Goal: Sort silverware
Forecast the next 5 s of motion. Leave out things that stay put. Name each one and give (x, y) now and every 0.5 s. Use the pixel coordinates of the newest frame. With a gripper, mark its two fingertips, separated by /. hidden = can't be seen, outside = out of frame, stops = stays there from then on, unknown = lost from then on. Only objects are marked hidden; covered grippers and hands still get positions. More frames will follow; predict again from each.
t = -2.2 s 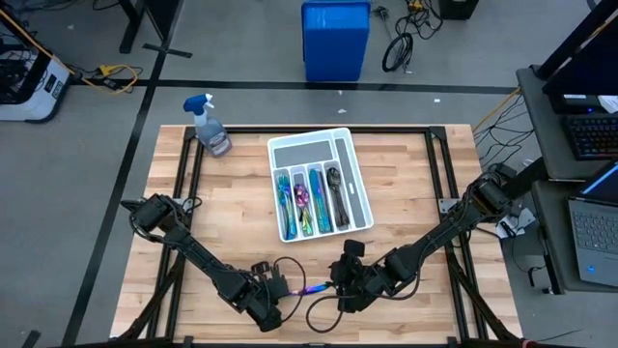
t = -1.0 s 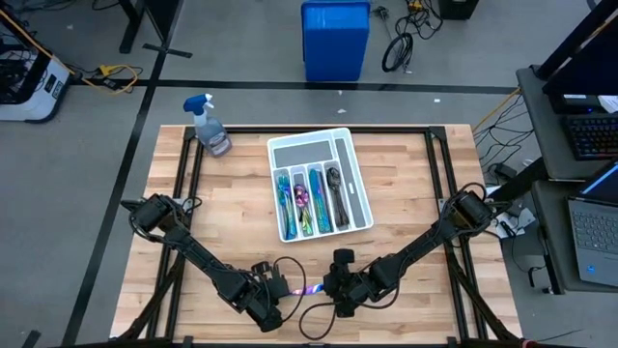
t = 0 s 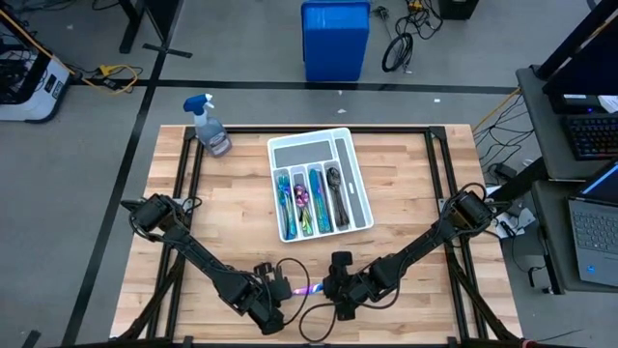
robot's left gripper: (283, 297)/(283, 297) (271, 295)/(272, 301) (272, 292)/(273, 302) (270, 284)/(271, 294) (272, 283)/(272, 292) (277, 281)/(277, 284) (277, 280)/(277, 281) (276, 282)/(276, 282) stops

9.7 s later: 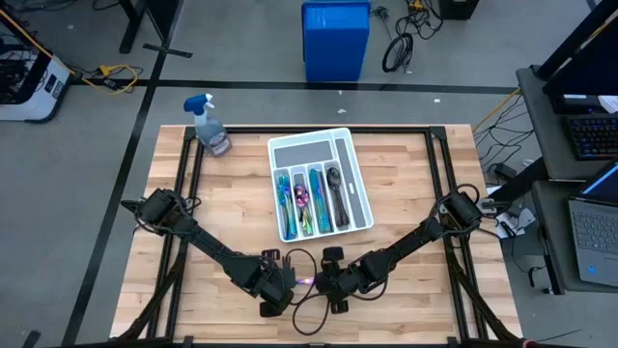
robot's left gripper: (282, 284)/(282, 284) (282, 285)/(282, 285) (285, 285)/(285, 285) (281, 280)/(281, 282) (280, 283)/(280, 292) (279, 290)/(279, 299) (276, 286)/(277, 295) (282, 288)/(282, 290) (284, 287)/(284, 289) stops

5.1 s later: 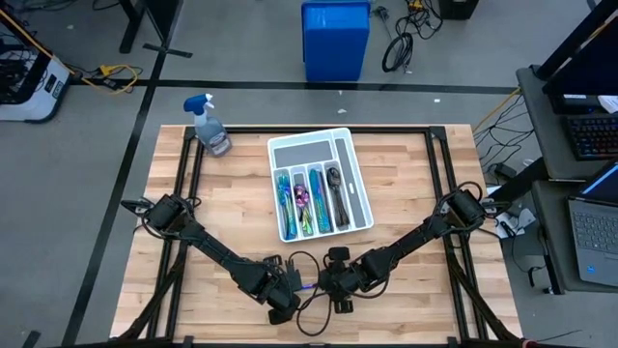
robot's left gripper: (287, 289)/(287, 291) (289, 288)/(289, 289) (288, 288)/(288, 292) (288, 285)/(289, 296) (289, 281)/(289, 292) (290, 285)/(290, 290) (292, 284)/(292, 284) (290, 285)/(290, 285) (287, 286)/(287, 286) (279, 280)/(279, 280) (283, 281)/(283, 281)
robot's right gripper: (327, 289)/(326, 278) (328, 288)/(327, 277) (329, 288)/(329, 278) (332, 283)/(331, 279) (337, 288)/(336, 279) (337, 287)/(336, 278) (336, 287)/(335, 278) (339, 285)/(338, 276) (339, 286)/(338, 276) (344, 281)/(344, 279) (344, 281)/(344, 281)

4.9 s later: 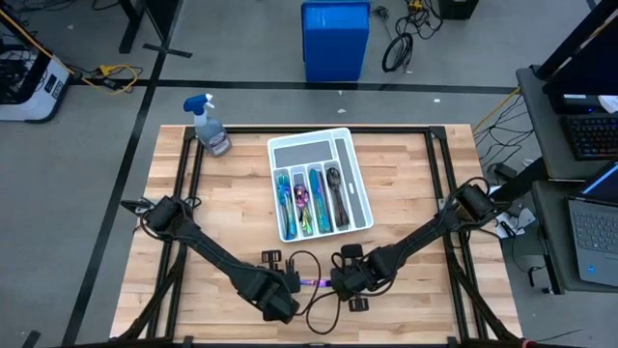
robot's left gripper: (283, 281)/(283, 281) (290, 271)/(291, 280) (281, 270)/(286, 280) (279, 273)/(285, 283) (284, 283)/(288, 294) (289, 289)/(291, 299) (291, 287)/(292, 291) stops
robot's right gripper: (344, 282)/(344, 282) (345, 282)/(345, 282) (345, 283)/(345, 283) (347, 284)/(347, 284) (348, 286)/(348, 286) (344, 281)/(344, 281) (340, 275)/(340, 275) (339, 275)/(339, 275) (334, 277)/(333, 277) (317, 287)/(314, 281) (310, 289)/(307, 281)

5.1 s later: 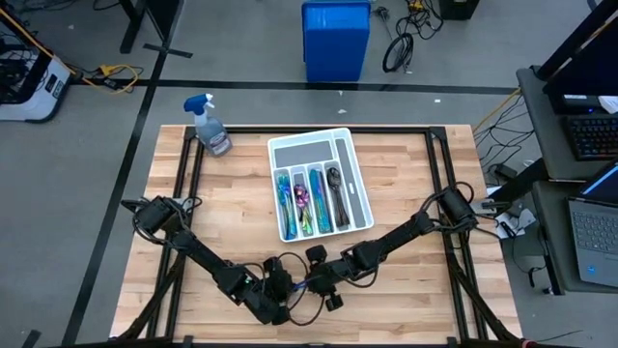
robot's left gripper: (295, 286)/(295, 288) (295, 285)/(296, 287) (298, 286)/(298, 288) (298, 286)/(299, 288) (299, 286)/(299, 288) (301, 287)/(301, 288) (302, 284)/(302, 285) (290, 264)/(291, 267) (282, 257)/(283, 260) (294, 239)/(296, 244) (307, 223)/(313, 236)
robot's right gripper: (308, 289)/(306, 282) (307, 287)/(306, 282) (307, 285)/(307, 282) (308, 287)/(306, 280) (308, 287)/(306, 279) (308, 285)/(308, 283) (312, 285)/(312, 285) (323, 259)/(323, 259) (333, 224)/(333, 224) (333, 218)/(333, 218) (332, 218)/(332, 218)

